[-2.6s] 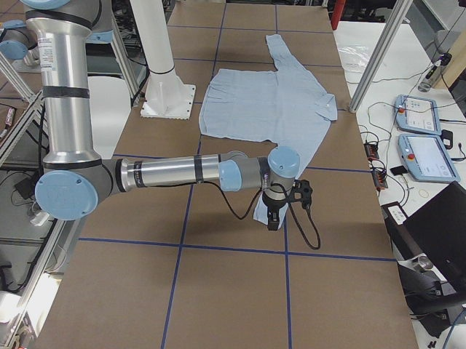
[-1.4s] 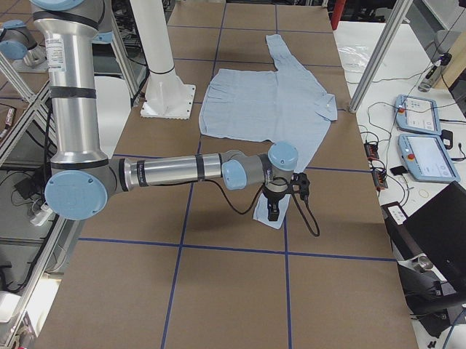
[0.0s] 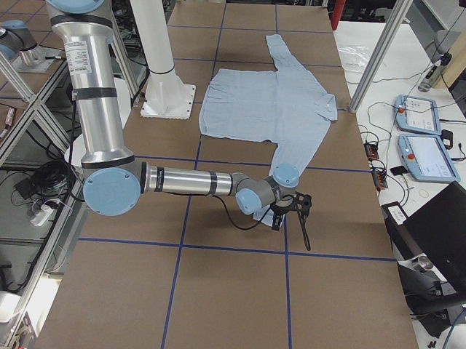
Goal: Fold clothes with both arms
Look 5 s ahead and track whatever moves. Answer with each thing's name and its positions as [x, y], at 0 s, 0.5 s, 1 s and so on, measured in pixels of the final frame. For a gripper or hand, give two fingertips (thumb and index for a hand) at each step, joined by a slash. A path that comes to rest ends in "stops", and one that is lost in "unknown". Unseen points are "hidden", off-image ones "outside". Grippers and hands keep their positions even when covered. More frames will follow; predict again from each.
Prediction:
light blue shirt: [271, 114] [271, 114] [271, 114] [271, 114] [271, 114] [271, 113] [270, 112] [269, 109] [268, 105] stops
robot's right gripper: [279, 213]/[276, 228] [279, 218]/[276, 232] [281, 215]/[278, 229] [280, 217]/[277, 230] [278, 223]/[278, 223] [281, 199]/[281, 199] [284, 158]/[283, 158] [295, 114]/[295, 114] [296, 83]/[296, 83] [292, 75]/[292, 76] [294, 70]/[288, 78]

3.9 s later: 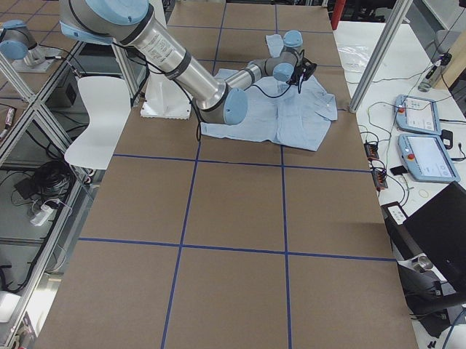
robot's left gripper: [276, 1]/[273, 6] [276, 2]/[273, 6] [275, 5]/[273, 10] [277, 18]/[275, 23] [278, 29]/[277, 34] [276, 34]/[275, 39] [276, 34]/[276, 39] [276, 35]/[276, 39] [279, 37]/[279, 38] [287, 37]/[287, 37] [287, 51]/[287, 51]
robot's right gripper: [296, 85]/[296, 85] [293, 76]/[293, 76] [293, 71]/[289, 78] [296, 66]/[286, 78] [296, 71]/[287, 84] [296, 73]/[286, 86] [296, 72]/[286, 86] [296, 73]/[286, 86] [296, 74]/[286, 87] [297, 77]/[287, 90] [298, 95]/[288, 109]

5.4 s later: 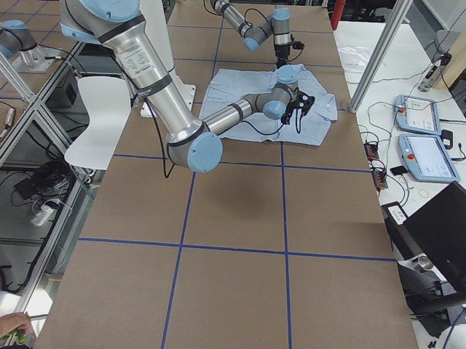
green-handled reacher tool: [31, 322] [38, 299] [44, 275] [53, 252] [66, 231] [73, 211] [80, 201] [76, 207] [61, 226] [61, 222] [61, 217]
hand on the left: [28, 317]/[25, 334] [36, 293]/[30, 308] [43, 269]/[35, 282] [50, 247]/[41, 259] [59, 228]/[50, 242] [76, 206]/[65, 217] [81, 197]/[70, 208] [69, 197]/[61, 208] [43, 207]/[39, 217] [46, 203]/[40, 213] [49, 196]/[41, 205]
hand on the right: outside outside outside outside outside outside outside [63, 154]/[67, 156] [79, 152]/[84, 154] [87, 162]/[93, 164] [90, 172]/[96, 175]
robot's left gripper: [284, 81]/[284, 81] [280, 96]/[280, 96] [277, 97]/[280, 98] [271, 87]/[277, 87] [261, 70]/[266, 69] stops
robot's right gripper: [297, 109]/[288, 124] [294, 121]/[286, 136] [294, 124]/[285, 138] [283, 118]/[275, 133] [253, 116]/[245, 129] [227, 115]/[218, 125] [216, 123]/[208, 131] [214, 128]/[206, 135] [212, 130]/[205, 137] stops

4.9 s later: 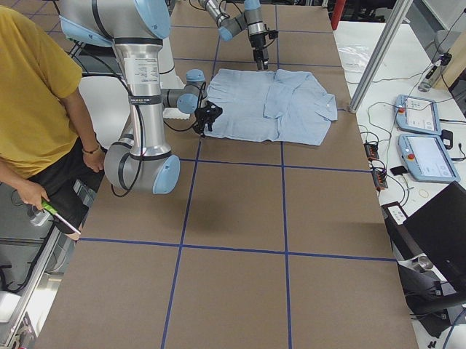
light blue shirt: [267, 108] [267, 108] [267, 107] [267, 107] [267, 107] [267, 107] [267, 107] [266, 105] [268, 103] [275, 104] [281, 105]
green-handled reacher tool: [61, 218] [58, 213] [48, 224] [45, 224] [53, 214] [66, 201] [79, 189] [86, 181] stops
hand on the left: [48, 200]/[41, 209] [53, 182]/[43, 187] [62, 172]/[54, 173] [70, 162]/[61, 164] [74, 158]/[66, 161] [78, 157]/[71, 164] [83, 157]/[77, 166] [85, 156]/[79, 167] stops
hand on the right: [94, 169]/[100, 172] [75, 183]/[81, 188] [68, 179]/[71, 185] [71, 165]/[71, 172] [79, 155]/[78, 162] [82, 156]/[81, 164] [86, 156]/[85, 167] stops
robot's left gripper: [261, 70]/[266, 70] [261, 70]/[266, 70] [250, 75]/[255, 77] [234, 69]/[238, 73] [228, 67]/[231, 72] [221, 69]/[225, 74] [222, 72]/[223, 74] [220, 69]/[220, 69] [213, 56]/[213, 56] [232, 49]/[232, 49] [264, 50]/[264, 50]
robot's right gripper: [210, 132]/[204, 137] [207, 133]/[207, 134] [206, 129]/[206, 129] [206, 129]/[206, 129] [206, 129]/[206, 129] [206, 129]/[206, 129] [206, 128]/[206, 129] [207, 126]/[206, 126] [207, 118]/[207, 118] [223, 110]/[223, 110] [254, 112]/[254, 112]

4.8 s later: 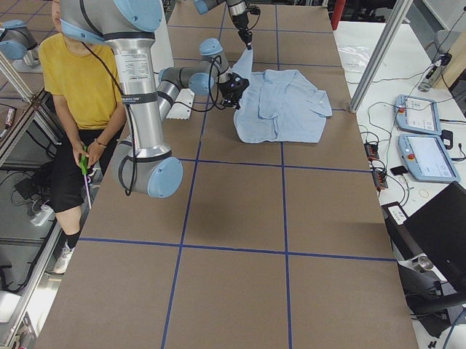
light blue shirt: [279, 105] [284, 105] [289, 106] [292, 106] stops
robot's left gripper: [250, 50]/[250, 50] [275, 53]/[275, 53] [290, 65]/[290, 65] [295, 70]/[295, 70] [296, 71]/[296, 71] [298, 69]/[298, 69] [300, 66]/[302, 66] [303, 60]/[307, 61] stops
robot's right gripper: [239, 109]/[239, 109] [271, 117]/[271, 117] [296, 125]/[296, 125] [311, 134]/[311, 134] [314, 135]/[314, 135] [313, 135]/[313, 135] [315, 132]/[310, 137] [298, 127]/[287, 139] [278, 129]/[268, 141] [273, 133]/[264, 143] [261, 136]/[261, 136]

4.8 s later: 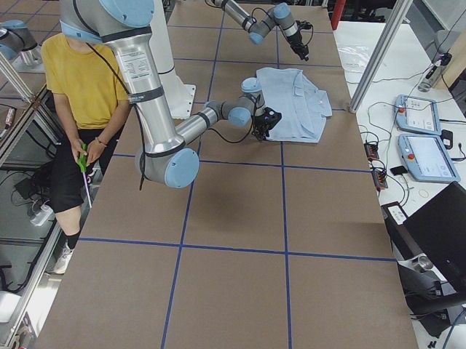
light blue shirt: [293, 106] [293, 106] [293, 106] [293, 106] [293, 106] [292, 107] [280, 111] [260, 116] [237, 121] [221, 125] [221, 125]
robot's left gripper: [303, 60]/[307, 61] [303, 60]/[307, 61] [303, 60]/[307, 61] [303, 60]/[307, 61] [303, 60]/[307, 61] [303, 60]/[307, 61] [303, 60]/[307, 61] [303, 60]/[307, 61] [288, 62]/[292, 63] [249, 73]/[254, 74] [233, 82]/[238, 84]
robot's right gripper: [268, 136]/[264, 140] [253, 133]/[253, 133] [253, 132]/[251, 134] [267, 132]/[260, 139] [270, 135]/[263, 141] [266, 139]/[266, 139] [248, 133]/[247, 133] [194, 127]/[194, 127] [163, 122]/[163, 123] [164, 119]/[159, 124] [212, 115]/[199, 126]

